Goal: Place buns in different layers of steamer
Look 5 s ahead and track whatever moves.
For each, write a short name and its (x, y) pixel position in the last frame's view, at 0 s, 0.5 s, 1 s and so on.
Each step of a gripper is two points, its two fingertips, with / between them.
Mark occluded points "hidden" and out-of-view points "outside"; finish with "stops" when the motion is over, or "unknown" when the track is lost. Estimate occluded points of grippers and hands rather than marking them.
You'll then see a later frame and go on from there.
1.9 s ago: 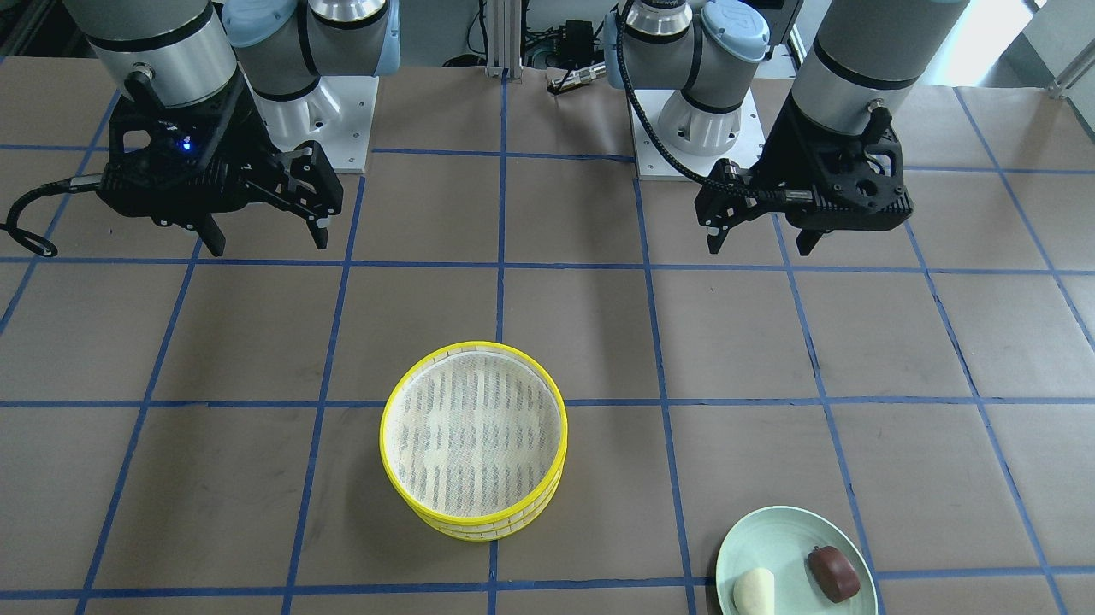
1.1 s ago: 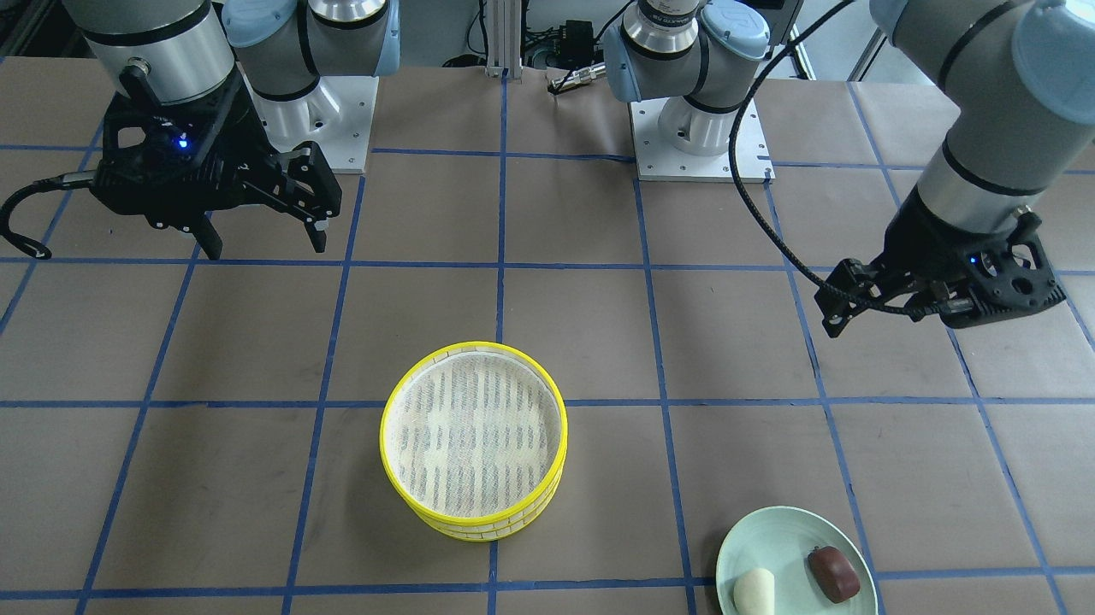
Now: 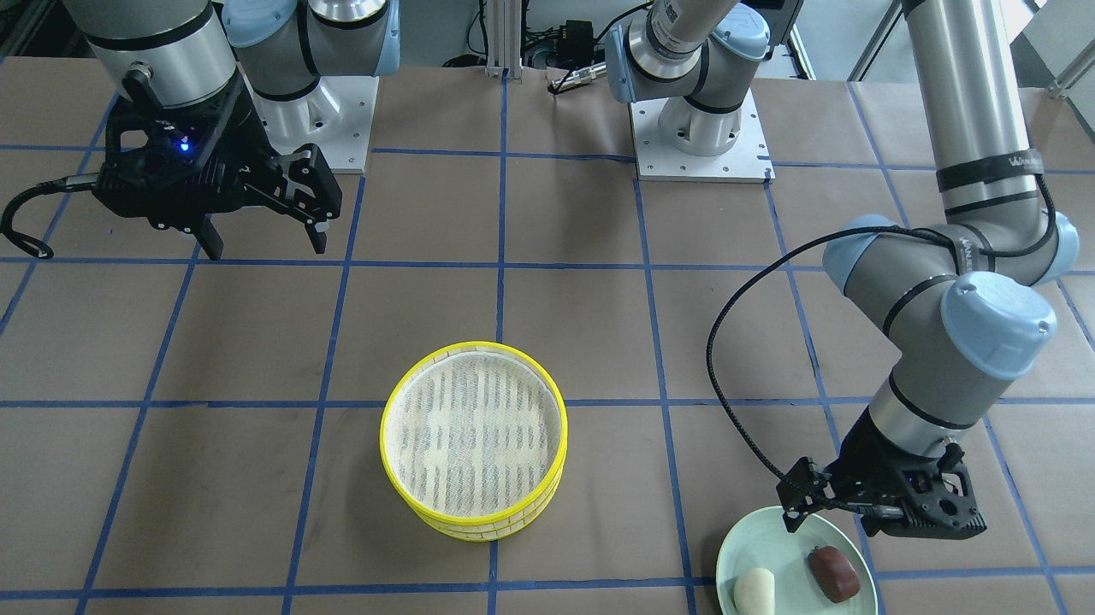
white bun: (755, 593) (755, 593) (755, 593) (755, 593) (755, 593) (757, 588) (769, 557) (781, 526) (766, 508) (745, 501) (739, 499)
robot's left gripper: (862, 528)/(791, 525) (835, 576)/(764, 560) (807, 598)/(740, 574) (794, 601)/(730, 572) (786, 600)/(728, 573) (764, 594)/(740, 583) (774, 576)/(767, 573) (790, 508)/(784, 506) (767, 495)/(761, 493) (740, 487)/(734, 486) (737, 487)/(731, 485)
robot's right gripper: (319, 248)/(225, 254) (317, 248)/(223, 254) (317, 249)/(222, 254) (316, 249)/(221, 254) (316, 249)/(222, 255) (317, 249)/(222, 255) (321, 261)/(227, 268) (345, 337)/(258, 339) (401, 404)/(325, 398) (427, 430)/(357, 421) (429, 432)/(363, 424)

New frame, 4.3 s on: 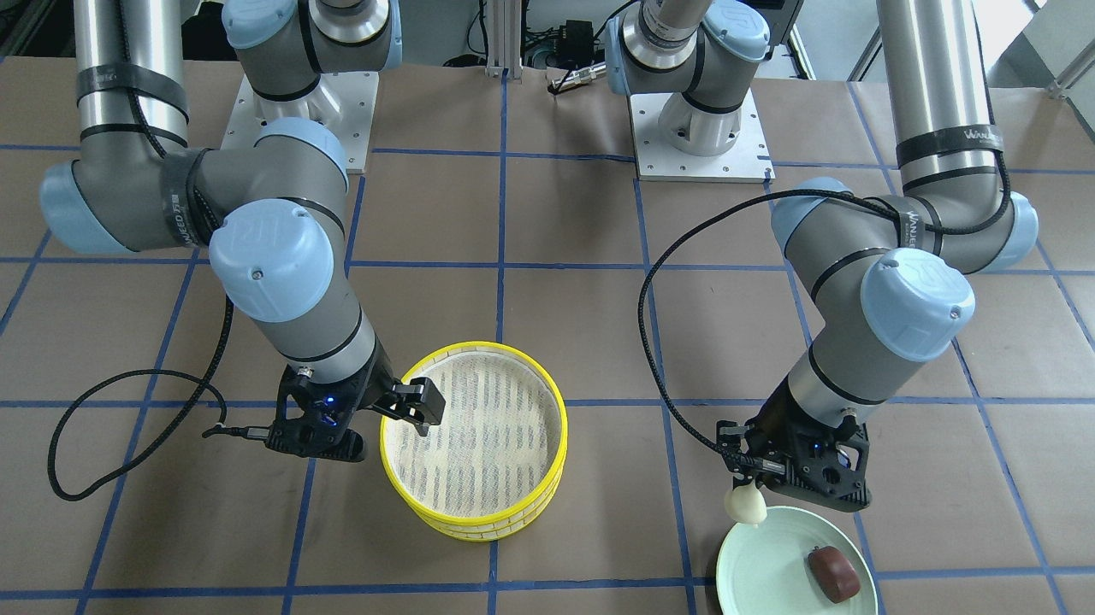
white bun: (746, 502) (742, 500) (721, 499) (692, 499) (664, 499) (590, 498) (523, 494) (499, 488) stops
yellow-rimmed steamer layer: (474, 436) (474, 436) (445, 428) (406, 417) (367, 407) (286, 401) (222, 400) (212, 400) (219, 403) (258, 412) (299, 421)
robot's left gripper: (744, 489)/(737, 487) (738, 487)/(732, 485) (736, 488)/(730, 486) (731, 488)/(724, 486) (684, 485)/(678, 484) (589, 485)/(583, 483) (509, 488)/(503, 485) (487, 484)/(476, 478) (506, 482)/(458, 462) (551, 425)/(481, 405) (670, 423)/(595, 416)
robot's right gripper: (423, 427)/(352, 418) (428, 433)/(362, 424) (416, 433)/(378, 428) (384, 431)/(378, 431) (316, 403)/(309, 403) (173, 393)/(166, 393) (121, 398)/(113, 398) (115, 398)/(107, 398) (115, 398)/(108, 398) (122, 395)/(115, 395) (217, 403)/(210, 401)

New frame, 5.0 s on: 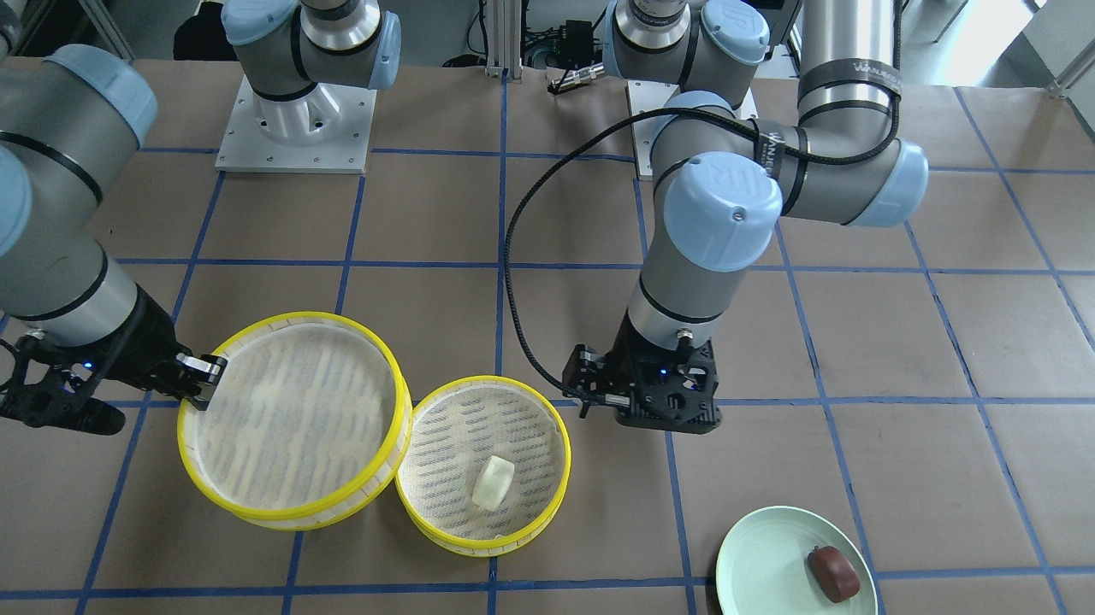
brown bun: (833, 572) (833, 572) (833, 572) (833, 572) (833, 572) (833, 572) (833, 572) (833, 572) (833, 575) (823, 572) (762, 554)
yellow-rimmed steamer layer: (294, 420) (354, 433) (413, 446) (472, 459) (479, 455) (483, 451) stops
robot's left gripper: (660, 420)/(584, 413) (784, 443)/(712, 452) (833, 507)/(766, 524) (862, 527)/(800, 549) (848, 545)/(796, 562) (843, 548)/(797, 564) (848, 554)/(803, 570) (845, 559)/(800, 574) (838, 563)/(803, 575) (842, 568)/(829, 572) (763, 541)/(752, 544)
robot's right gripper: (209, 402)/(202, 401) (333, 419)/(326, 417) (390, 426)/(384, 423) (402, 424)/(396, 421) (405, 414)/(399, 412) (409, 415)/(403, 413) (414, 413)/(408, 410) (421, 417)/(396, 406) (411, 419)/(353, 399) (323, 355)/(249, 337) (286, 247)/(198, 236)

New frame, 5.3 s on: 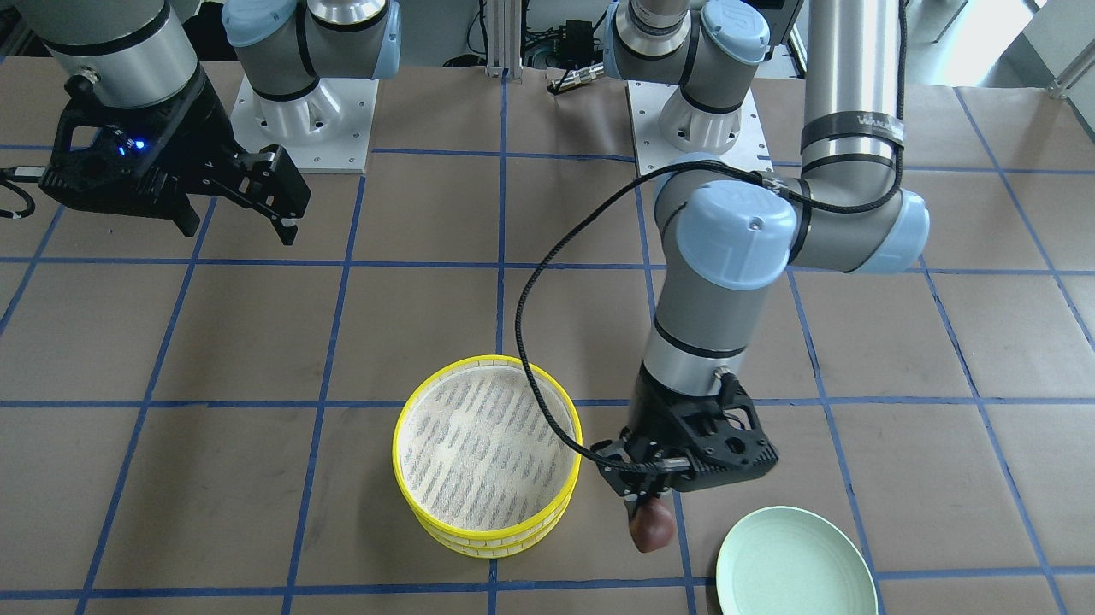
brown bun: (650, 523) (592, 498) (534, 473) (488, 453) stops
robot's left gripper: (644, 509)/(633, 512) (520, 459)/(509, 459) (507, 443)/(485, 443) (532, 437)/(465, 437) (564, 408)/(492, 411) (720, 395)/(647, 407) (826, 318)/(752, 334) (822, 280)/(748, 297) (782, 264)/(707, 276) (773, 261)/(699, 272) (769, 259)/(695, 270)

